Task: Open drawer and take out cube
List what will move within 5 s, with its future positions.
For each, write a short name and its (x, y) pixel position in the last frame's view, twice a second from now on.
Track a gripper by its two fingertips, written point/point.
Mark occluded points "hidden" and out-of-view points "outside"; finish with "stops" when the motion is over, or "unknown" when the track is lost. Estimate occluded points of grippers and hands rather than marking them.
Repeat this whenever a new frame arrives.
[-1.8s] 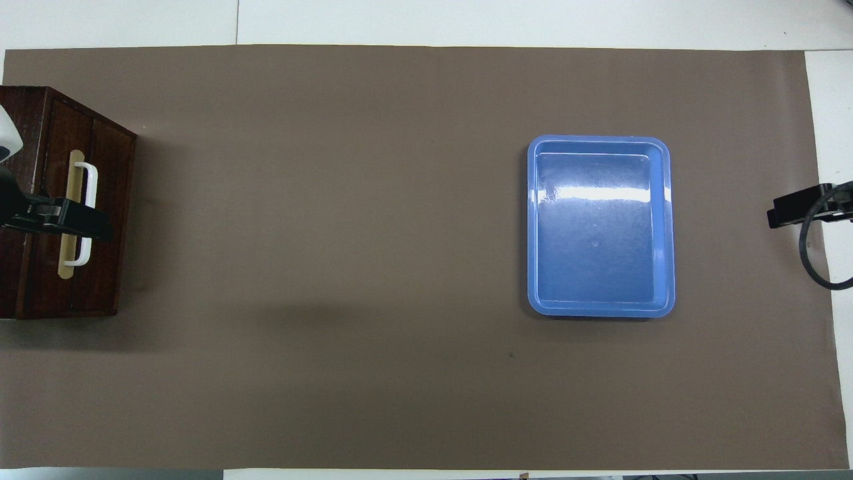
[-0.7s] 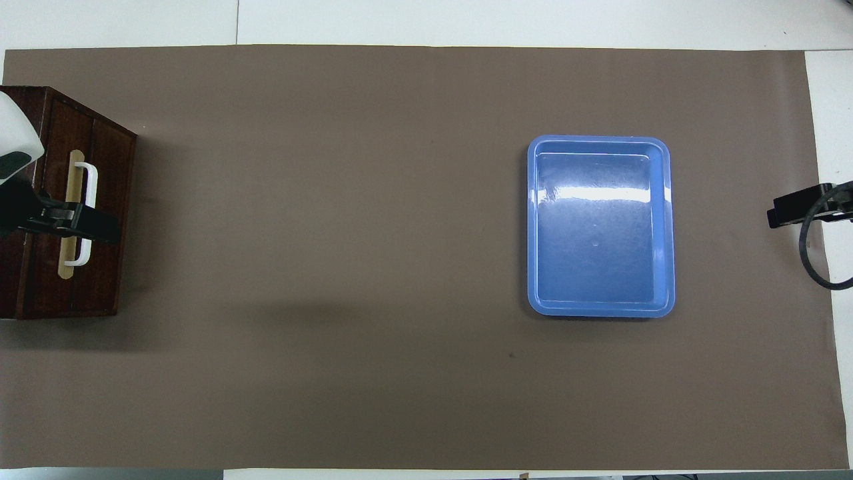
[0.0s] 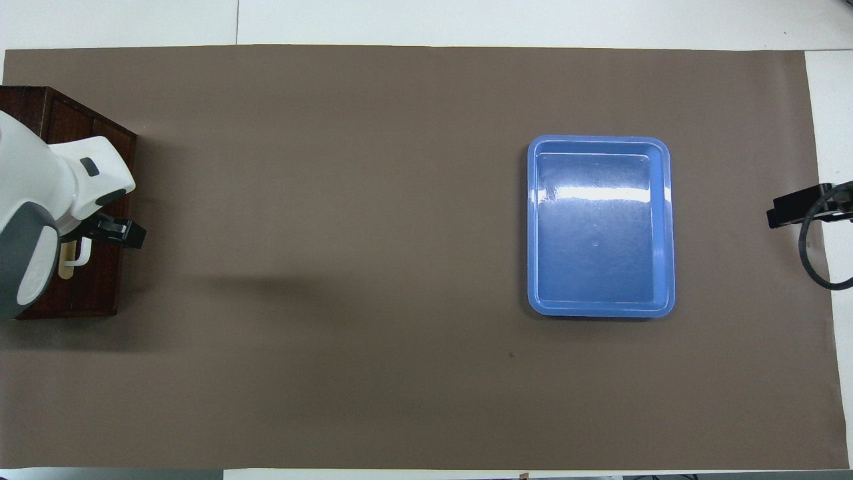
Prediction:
wooden drawer with white handle: (61, 211) (61, 211) (61, 211) (61, 211) (61, 211) (63, 211) (67, 211) (79, 211) (88, 211) stops
robot's left gripper: (126, 238)/(57, 222) (144, 225)/(80, 211) (147, 216)/(87, 198) (138, 212)/(77, 195) (137, 210)/(76, 194) (145, 209)/(86, 193) (163, 210)/(105, 193) (190, 214)/(133, 198) (221, 217)/(165, 200) (219, 216)/(162, 200) (200, 213)/(142, 198)

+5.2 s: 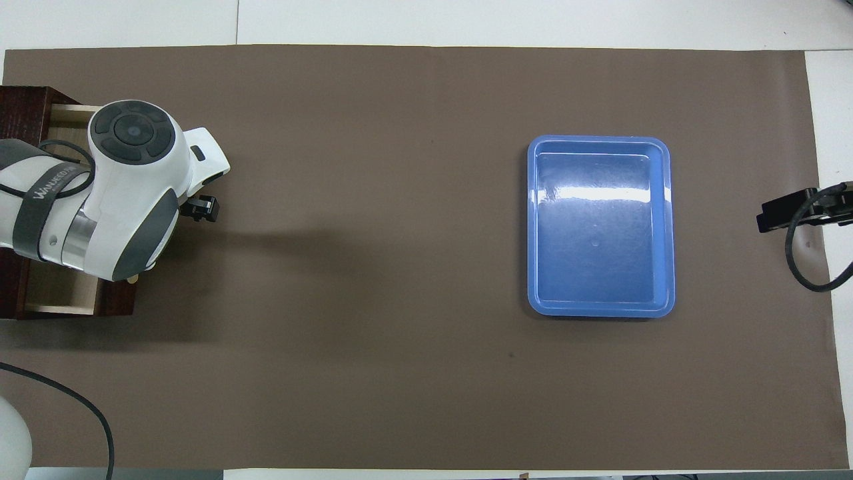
robot's left gripper: (196, 212)/(138, 198) (203, 211)/(146, 197) (209, 213)/(153, 198) (216, 214)/(161, 199) (226, 215)/(171, 200) (229, 216)/(174, 201) (218, 198)/(155, 187) (106, 171)/(43, 204) (67, 161)/(39, 220) (54, 167)/(57, 226) (82, 164)/(90, 218)

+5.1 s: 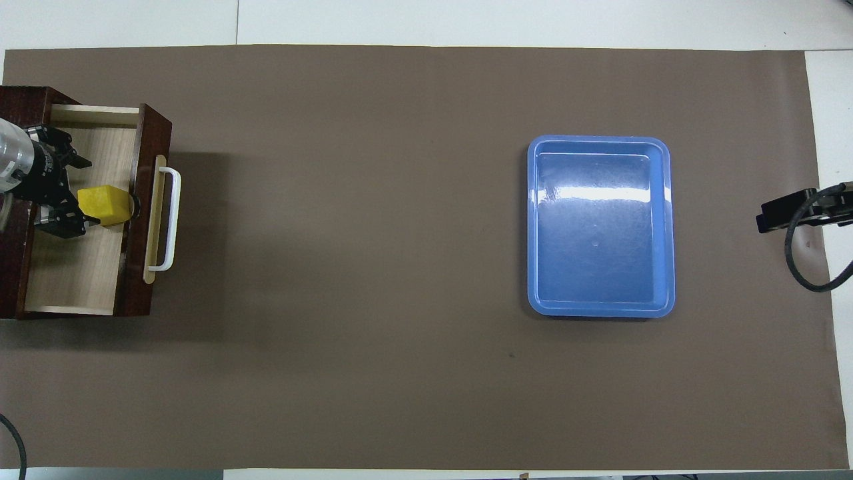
yellow cube: (104, 205) (104, 205) (104, 205) (104, 205) (104, 205) (104, 202) (100, 186) (123, 164) (256, 192) (318, 218) (335, 224)
robot's left gripper: (83, 164)/(92, 218) (80, 170)/(93, 221) (76, 173)/(90, 223) (80, 173)/(94, 224) (86, 174)/(97, 225) (93, 187)/(99, 217) (70, 169)/(76, 201) (117, 142)/(115, 181) (263, 170)/(255, 207) (309, 202)/(305, 237) (322, 207)/(323, 242)
robot's right gripper: (838, 217)/(764, 223) (838, 217)/(764, 223) (838, 217)/(764, 223) (838, 217)/(764, 223) (838, 217)/(764, 223) (838, 217)/(764, 223) (838, 217)/(764, 223) (813, 225)/(743, 219) (713, 257)/(662, 218) (568, 258)/(535, 204) (465, 273)/(447, 217)

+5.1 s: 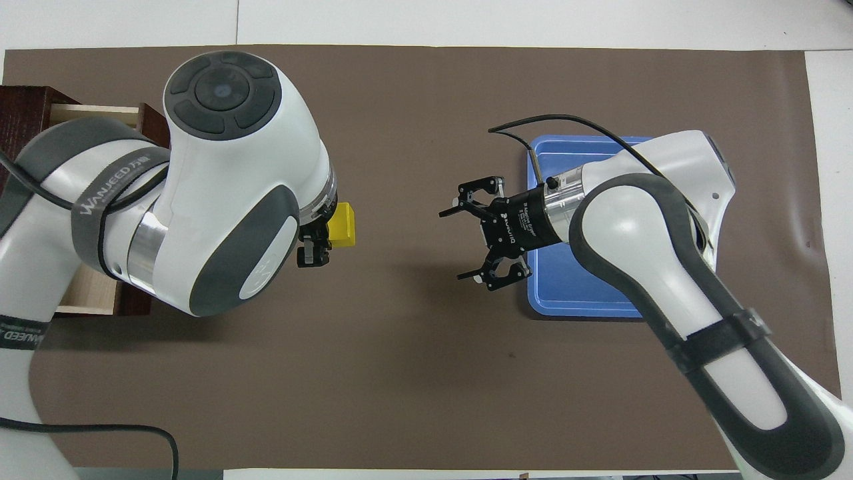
yellow cube: (336, 224) (338, 222) (340, 220) (341, 220) (341, 220) (341, 220) (342, 220) (343, 220) (345, 215) (366, 199) (497, 150)
robot's left gripper: (322, 207)/(323, 242) (322, 206)/(324, 241) (324, 204)/(327, 238) (324, 203)/(327, 238) (324, 204)/(328, 238) (325, 204)/(328, 238) (326, 205)/(329, 240) (326, 203)/(330, 238) (325, 196)/(330, 240) (311, 175)/(320, 241) (301, 172)/(305, 237)
robot's right gripper: (459, 273)/(442, 217) (399, 270)/(392, 214) (376, 260)/(372, 202) (358, 267)/(354, 209) (353, 257)/(351, 198) (344, 260)/(341, 200) (340, 244)/(339, 209) (341, 242)/(340, 206) (340, 240)/(339, 204) (363, 223)/(363, 188) (490, 172)/(492, 139)

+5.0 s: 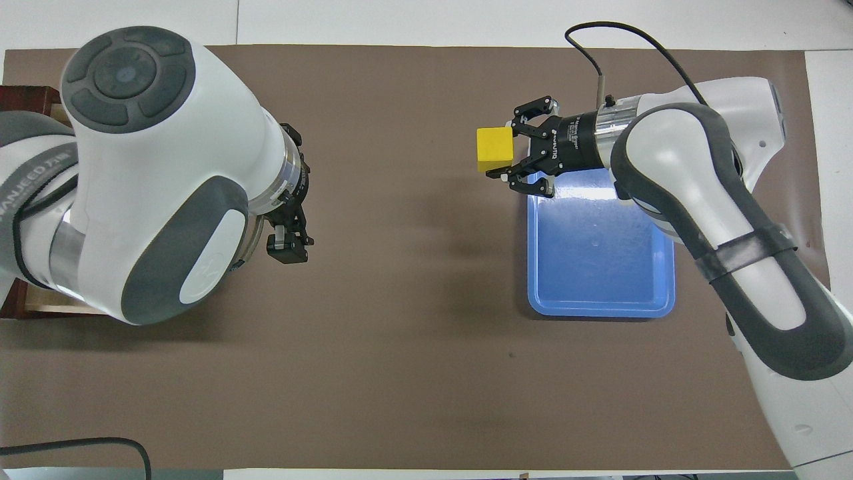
wooden drawer with white handle: (99, 211) (99, 211) (99, 211) (99, 211) (99, 211) (98, 211) (89, 211) (66, 211) stops
yellow cube: (496, 149) (546, 159) (564, 165) (569, 179) (569, 185) stops
robot's left gripper: (302, 172)/(306, 237) (270, 182)/(272, 243) (250, 190)/(250, 250) (246, 195)/(246, 254) (212, 192)/(209, 248) (176, 194)/(170, 247) (139, 191)/(131, 244) (68, 183)/(63, 238) (63, 179)/(57, 235) (77, 175)/(55, 234) (118, 222)/(58, 254)
robot's right gripper: (488, 172)/(490, 139) (541, 180)/(541, 149) (558, 186)/(556, 156) (564, 196)/(561, 168) (561, 205)/(557, 178) (561, 204)/(557, 177) (566, 212)/(560, 167) (565, 202)/(561, 156) (592, 184)/(581, 132) (682, 205)/(642, 156) (781, 207)/(714, 192)

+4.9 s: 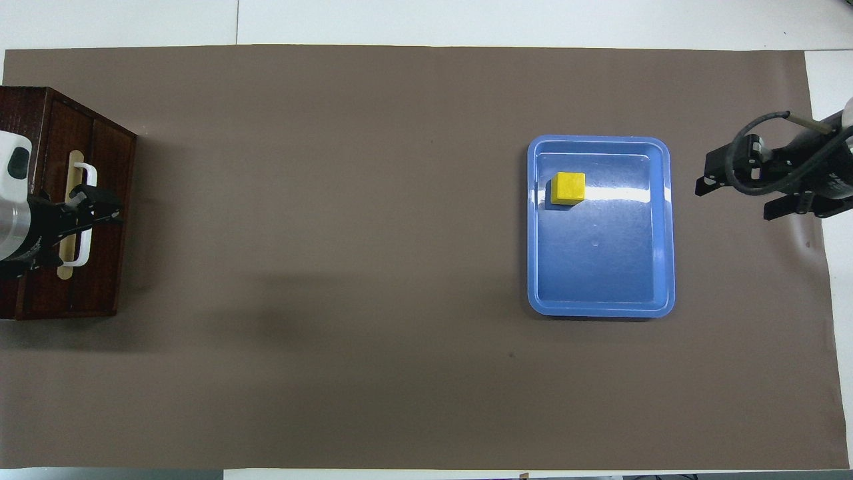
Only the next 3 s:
robot's left gripper: (115, 216)/(58, 254) (81, 241)/(14, 263) (82, 231)/(15, 252) (105, 216)/(37, 229) (94, 206)/(21, 216) (101, 210)/(28, 219) (97, 218)/(23, 226)
robot's right gripper: (766, 210)/(702, 188) (832, 221)/(757, 230) (832, 218)/(759, 232) (843, 219)/(770, 231) outside/(782, 231) stops

